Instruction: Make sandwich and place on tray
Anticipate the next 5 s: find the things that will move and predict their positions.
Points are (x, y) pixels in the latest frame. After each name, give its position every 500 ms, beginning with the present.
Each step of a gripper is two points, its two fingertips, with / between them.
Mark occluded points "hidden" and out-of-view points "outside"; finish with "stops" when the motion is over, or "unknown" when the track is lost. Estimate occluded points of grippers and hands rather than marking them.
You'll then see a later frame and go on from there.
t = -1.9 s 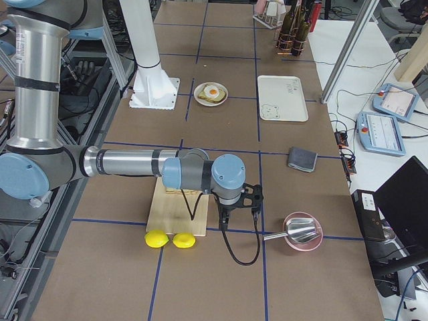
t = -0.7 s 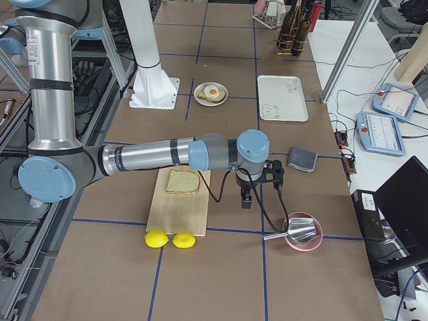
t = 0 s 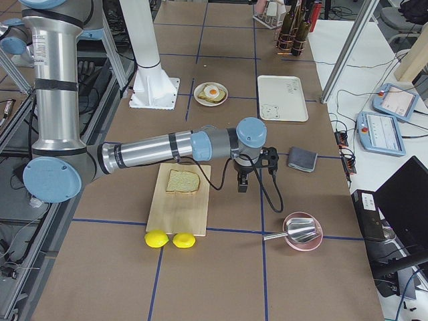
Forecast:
plain bread slice: (183, 182) (183, 182) (183, 182) (183, 182) (183, 182) (183, 182) (183, 182) (183, 182) (183, 180) (183, 177) (192, 154)
robot's left gripper: (251, 1)/(249, 5) (247, 14)/(247, 17) (241, 26)/(241, 28) (236, 37)/(238, 39) stops
robot's right gripper: (241, 166)/(240, 188) (227, 164)/(226, 184) (205, 168)/(203, 188) (193, 174)/(190, 193) (188, 180)/(185, 198) (185, 183)/(183, 197) (183, 186)/(181, 197) (182, 186)/(180, 196) (181, 191)/(181, 192) (183, 185)/(183, 186) (191, 162)/(191, 163)

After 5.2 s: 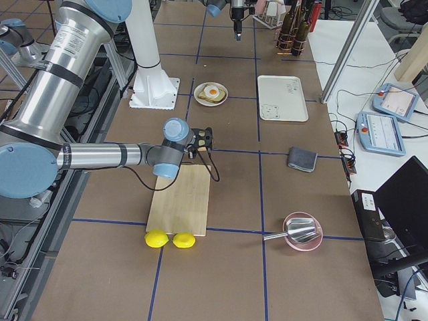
plain bread slice: (196, 142) (202, 122) (208, 101) (213, 83) (212, 87) (212, 90) stops
robot's left gripper: (236, 39)/(238, 41) (236, 40)/(238, 42) (236, 40)/(238, 43) (236, 41)/(238, 43) (236, 42)/(238, 44) (236, 42)/(238, 45) (235, 46)/(236, 49) (229, 57)/(231, 59) (218, 69)/(220, 72) (212, 78)/(213, 81) (213, 81)/(214, 84)
robot's right gripper: (197, 146)/(197, 146) (214, 110)/(214, 111) (221, 85)/(221, 85) (212, 84)/(212, 85) (211, 88)/(211, 89) (211, 93)/(211, 93) (211, 89)/(210, 97) (216, 84)/(213, 97) (226, 92)/(224, 105) (228, 99)/(229, 112) (231, 102)/(231, 116)

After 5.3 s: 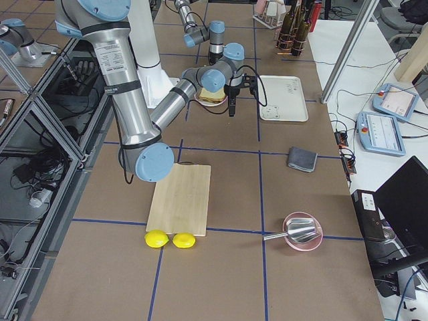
plain bread slice: (212, 92) (212, 92) (213, 93) (216, 92) (227, 89) (246, 85) (265, 83) (283, 84) (284, 87) (285, 90) (286, 92)
white plate with egg toast: (211, 94) (211, 94) (212, 95) (214, 95) (224, 92) (242, 89) (260, 87) (278, 88) (280, 92) stops
robot's left gripper: (214, 82)/(215, 85) (214, 85)/(215, 87) (214, 86)/(214, 88) (214, 85)/(214, 85) (215, 81)/(215, 81) (226, 77)/(226, 77) (247, 81)/(247, 81) (262, 85)/(262, 85) (265, 87)/(265, 87) (261, 86)/(267, 86) (247, 69)/(257, 72)
robot's right gripper: (231, 102)/(231, 116) (231, 103)/(231, 117) (230, 103)/(230, 117) (231, 106)/(231, 120) (230, 120)/(233, 135) (232, 131)/(236, 146) (233, 141)/(238, 157) (236, 162)/(242, 180) (239, 171)/(244, 190) (241, 174)/(245, 193) (241, 181)/(244, 202)

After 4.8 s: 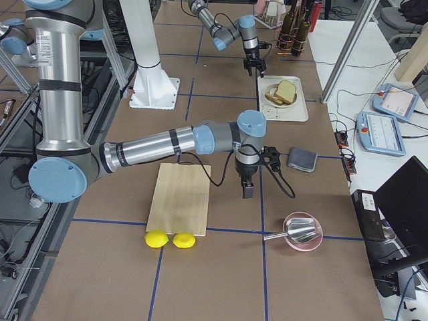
robot's left gripper: (251, 77)/(261, 78) (245, 55)/(252, 58) (251, 32)/(254, 37) (254, 9)/(254, 17) outside outside outside stops
robot's right gripper: (241, 177)/(245, 197) (238, 188)/(238, 210) (232, 197)/(232, 220) stops

